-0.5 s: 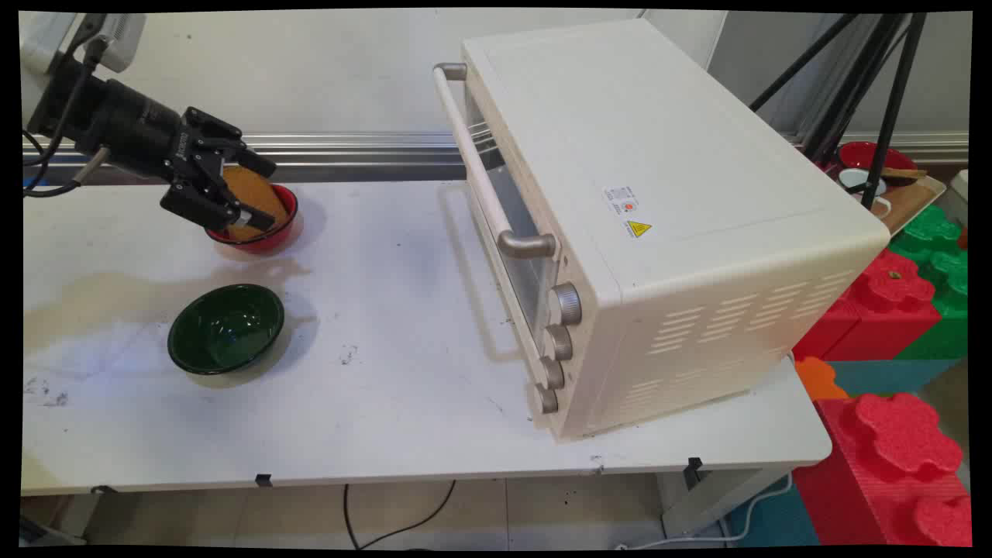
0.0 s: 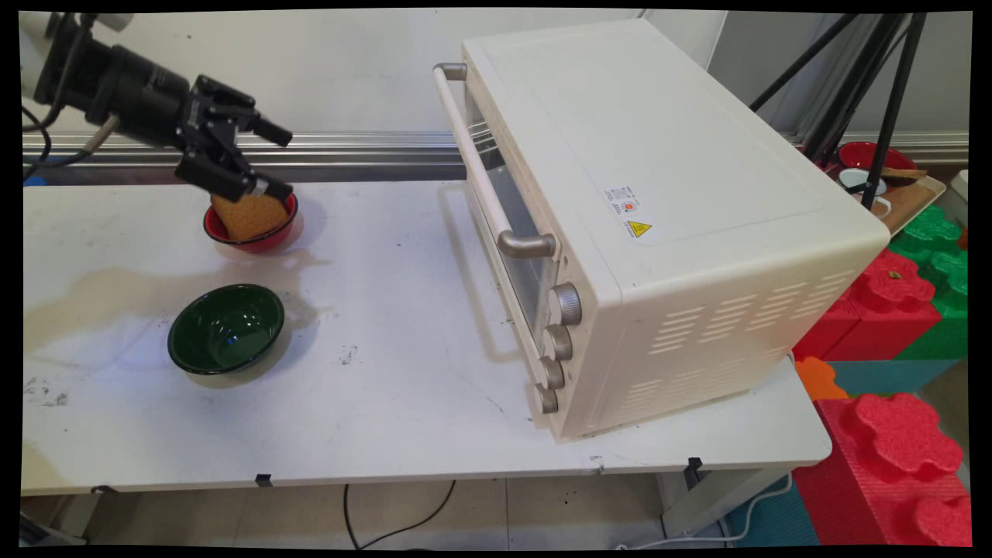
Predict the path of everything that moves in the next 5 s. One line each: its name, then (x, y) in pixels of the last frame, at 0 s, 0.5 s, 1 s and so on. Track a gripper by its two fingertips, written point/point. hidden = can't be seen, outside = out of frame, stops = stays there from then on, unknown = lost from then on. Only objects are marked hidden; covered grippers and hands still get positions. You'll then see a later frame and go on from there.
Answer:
oven door with handle: (501, 211) (501, 211) (501, 211) (501, 211) (501, 211) (501, 211) (501, 211) (497, 211) (479, 215) (457, 224) (438, 239)
black robot gripper: (290, 192)/(290, 139) (336, 160)/(332, 108) (381, 127)/(374, 76) (434, 125)/(423, 75) (468, 128)/(457, 86) (486, 130)/(482, 112) (491, 143)/(487, 129) (489, 156)/(486, 146) (461, 171)/(460, 162) (420, 191)/(418, 182) (383, 219)/(382, 211)

